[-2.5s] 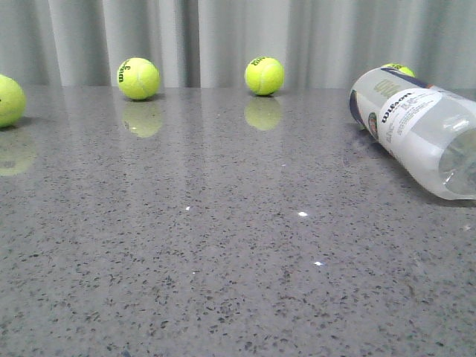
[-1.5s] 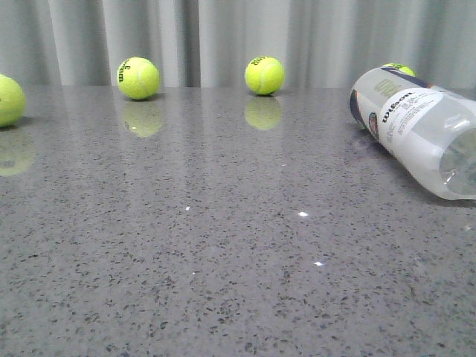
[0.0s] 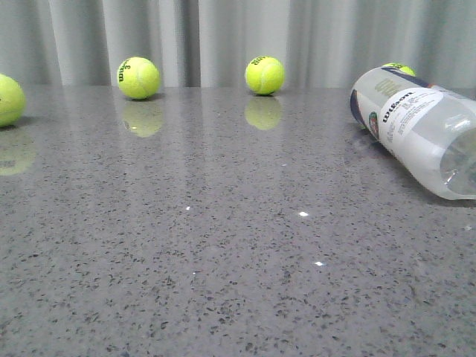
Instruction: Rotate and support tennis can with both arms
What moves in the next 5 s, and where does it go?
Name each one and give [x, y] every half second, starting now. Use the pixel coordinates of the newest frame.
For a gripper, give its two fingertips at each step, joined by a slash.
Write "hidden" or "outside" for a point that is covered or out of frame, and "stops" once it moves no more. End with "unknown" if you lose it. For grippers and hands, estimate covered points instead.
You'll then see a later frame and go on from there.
Wilson tennis ball can: [418, 130] [421, 130] [411, 116] [350, 47] [260, 70] [242, 102] [238, 113] [237, 119] stops
robot's right gripper: outside [407, 65]/outside [398, 103]/[452, 111] [329, 14]/[370, 17] [256, 62]/[262, 47] [247, 103]/[244, 85] [246, 108]/[243, 91] [246, 111]/[242, 88] [265, 19]/[285, 5] outside outside

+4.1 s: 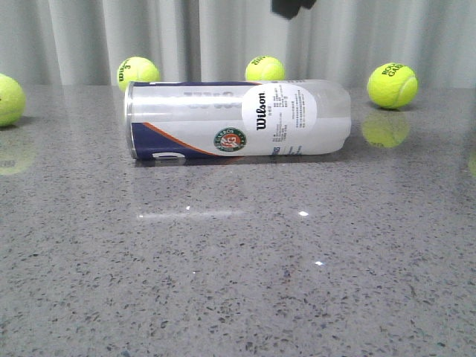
Wilson tennis ball can: [237, 120] [237, 120] [237, 120] [237, 120] [237, 120] [237, 120] [237, 120] [237, 120] [239, 119] [246, 115] [259, 93]
robot's left gripper: outside outside outside outside outside outside outside outside [98, 79]/[134, 39] [170, 103]/[198, 68] [199, 57]/[201, 53]
robot's right gripper: [279, 1]/outside outside outside outside outside outside stops

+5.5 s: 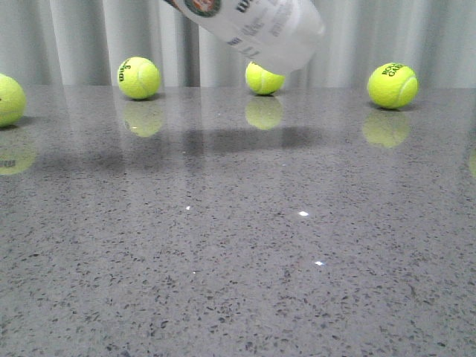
Wilson tennis ball can: [222, 0] [143, 20] [128, 42] [131, 51] [148, 48] [164, 46] [172, 45] stops

